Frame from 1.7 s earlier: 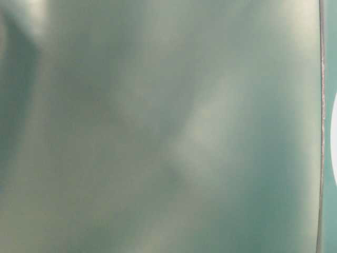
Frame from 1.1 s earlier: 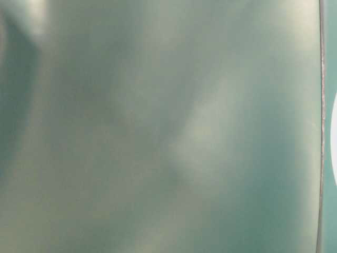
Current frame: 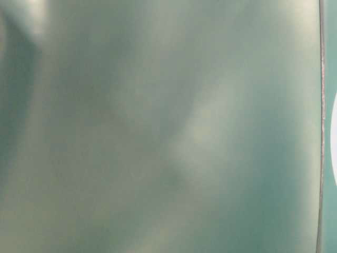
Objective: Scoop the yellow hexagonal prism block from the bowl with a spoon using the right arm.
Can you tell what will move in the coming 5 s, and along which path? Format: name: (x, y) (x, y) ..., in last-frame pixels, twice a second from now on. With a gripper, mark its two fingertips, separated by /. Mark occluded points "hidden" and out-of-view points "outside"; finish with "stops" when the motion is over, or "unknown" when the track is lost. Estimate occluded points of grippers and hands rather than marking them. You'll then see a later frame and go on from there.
red plastic spoon: hidden hidden (314, 54) (299, 66) (312, 78) (328, 82) (334, 77) (334, 85) (332, 110) (332, 126) (332, 128)
robot's right gripper: outside outside/(324, 0) (284, 34)/(285, 38) (264, 54)/(266, 56) (297, 79)/(296, 80) (316, 76)/(311, 77) outside/(336, 76) outside/(336, 102) (336, 128)/(328, 124) (326, 141)/(318, 136) (326, 141)/(319, 136)

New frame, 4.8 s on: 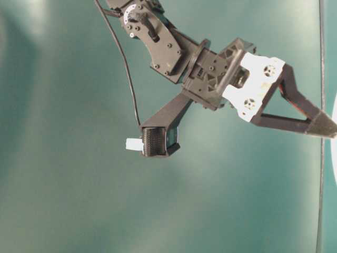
red plastic spoon: (332, 130) (332, 126) (332, 107) (332, 88) (333, 76) hidden hidden hidden hidden (332, 109) (334, 127)
robot's right gripper: (326, 142)/(318, 137) (327, 140)/(319, 135) (321, 131)/(314, 127) (315, 92)/(309, 92) (321, 77)/(317, 73) outside/(332, 72) outside outside outside outside (326, 144)/(320, 135)

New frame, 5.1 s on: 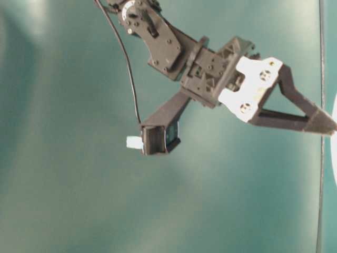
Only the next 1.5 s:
red plastic spoon: (334, 131) (276, 138) (178, 120) (115, 89)
yellow hexagonal prism block: hidden (288, 179) (180, 160) (113, 123)
robot's right gripper: (322, 139)/(317, 131) (251, 130)/(253, 124) (149, 104)/(161, 103) (96, 69)/(113, 72)

